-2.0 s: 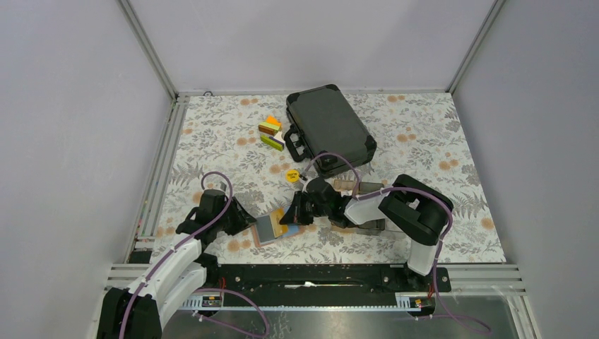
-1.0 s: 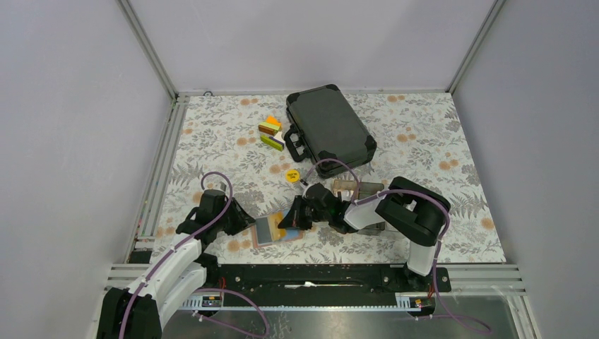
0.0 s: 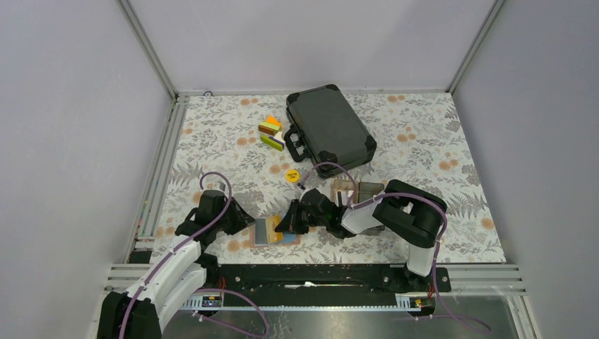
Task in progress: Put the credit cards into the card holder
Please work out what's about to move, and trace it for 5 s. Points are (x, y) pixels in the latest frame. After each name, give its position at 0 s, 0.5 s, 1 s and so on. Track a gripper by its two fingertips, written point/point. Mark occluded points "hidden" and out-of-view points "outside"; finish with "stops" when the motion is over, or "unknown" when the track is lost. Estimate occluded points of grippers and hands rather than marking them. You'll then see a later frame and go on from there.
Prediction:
robot's right gripper: (276, 230)/(276, 230) (275, 228)/(282, 229) (276, 229)/(282, 229) (267, 230)/(274, 230) (268, 230)/(279, 229) (271, 234)/(279, 233) (267, 236)/(277, 234) (271, 229)/(284, 228) (274, 240)/(283, 238) (264, 238)/(272, 237) (270, 233)/(285, 230)

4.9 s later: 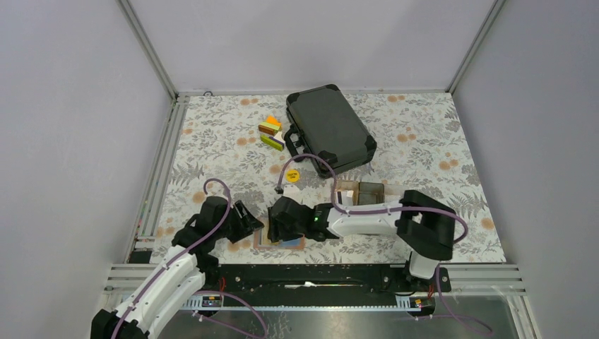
robot's left gripper: (252, 231)/(262, 224) (235, 199)/(258, 190) (214, 182)/(240, 174) (213, 183)/(239, 175) (214, 181)/(239, 173) (215, 182)/(239, 174) (215, 182)/(240, 173) (216, 182)/(240, 174) stops
robot's right gripper: (269, 236)/(282, 233) (319, 191)/(341, 189) (374, 190)/(395, 195) (373, 203)/(391, 208) (369, 204)/(386, 208) (369, 203)/(384, 207) (372, 203)/(383, 206) (374, 203)/(381, 205) (376, 204)/(379, 204) stops

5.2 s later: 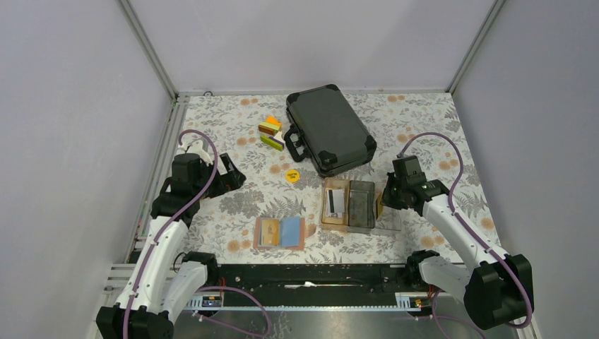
gold credit card with black stripe: (380, 205) (380, 203) (384, 191) (363, 186) (343, 186) (340, 192) (338, 197) (323, 191) (295, 183) (289, 191) (282, 199)
gold credit card: hidden hidden hidden hidden (346, 185) (342, 190) (340, 194) (352, 191) (373, 188) hidden hidden
robot's left gripper: (220, 184)/(244, 176) (221, 185)/(245, 176) (231, 183)/(253, 177) (297, 178)/(312, 182) (321, 182)/(328, 187) (326, 180)/(326, 180) (322, 187)/(322, 187) (312, 181)/(312, 181) (279, 179)/(279, 179) (272, 194)/(272, 194) (271, 195)/(271, 195)
robot's right gripper: (382, 202)/(382, 202) (382, 201)/(382, 201) (387, 191)/(387, 191) (369, 177)/(369, 177) (349, 183)/(349, 183) (347, 189)/(347, 189) (346, 189)/(346, 189) (349, 185)/(349, 185) (384, 188)/(384, 188) (387, 200)/(387, 200) (380, 204)/(380, 204)

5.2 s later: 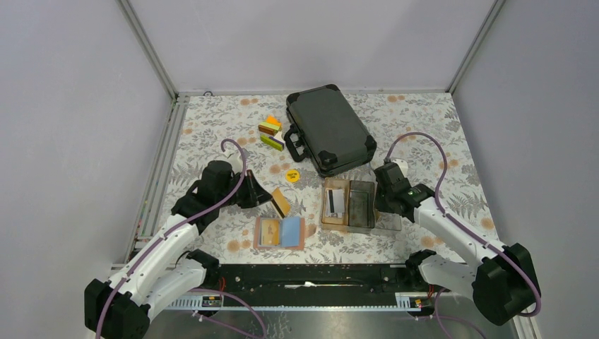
gold credit card with black stripe: (280, 202) (282, 210) (289, 216) (296, 224) (299, 222) (297, 215) (274, 213) (270, 220) (270, 222) (272, 226) (272, 227)
robot's left gripper: (271, 196)/(271, 196) (274, 202)/(274, 202) (280, 206)/(280, 206) (287, 215)/(287, 215) (287, 212)/(292, 217) (297, 223)/(297, 223) (275, 220)/(275, 220) (270, 225)/(270, 225) (271, 227)/(271, 227) (274, 232)/(274, 232) (274, 232)/(274, 232)
robot's right gripper: (379, 205)/(379, 205) (369, 195)/(378, 196) (325, 199)/(333, 198) (299, 222)/(303, 219) (298, 218)/(298, 218) (297, 211)/(297, 211) (301, 224)/(309, 223) (296, 238)/(304, 237) (293, 235)/(293, 235) (292, 229)/(292, 229) (292, 227)/(292, 227)

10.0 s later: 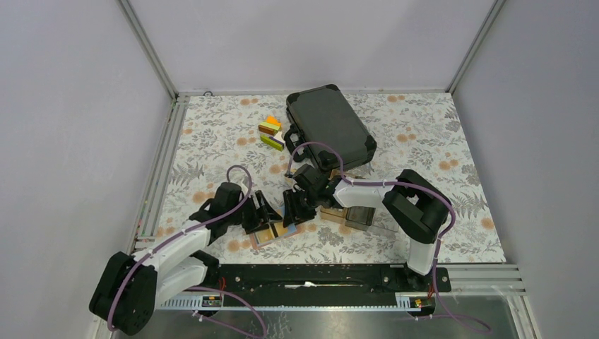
robot's left gripper: (269, 225)/(281, 218) (275, 225)/(286, 217) (267, 217)/(281, 208) (246, 222)/(265, 210) (245, 229)/(259, 220) (256, 227)/(262, 223) (260, 226)/(264, 222) (250, 225)/(261, 216) (238, 224)/(253, 211) (241, 219)/(258, 208) (250, 219)/(266, 209)
robot's right gripper: (284, 225)/(292, 224) (285, 225)/(293, 223) (284, 223)/(295, 221) (295, 214)/(308, 210) (297, 212)/(305, 209) (295, 211)/(295, 211) (276, 219)/(276, 219) (264, 223)/(264, 223) (262, 224)/(274, 219) (296, 208)/(304, 206) (286, 223)/(294, 220)

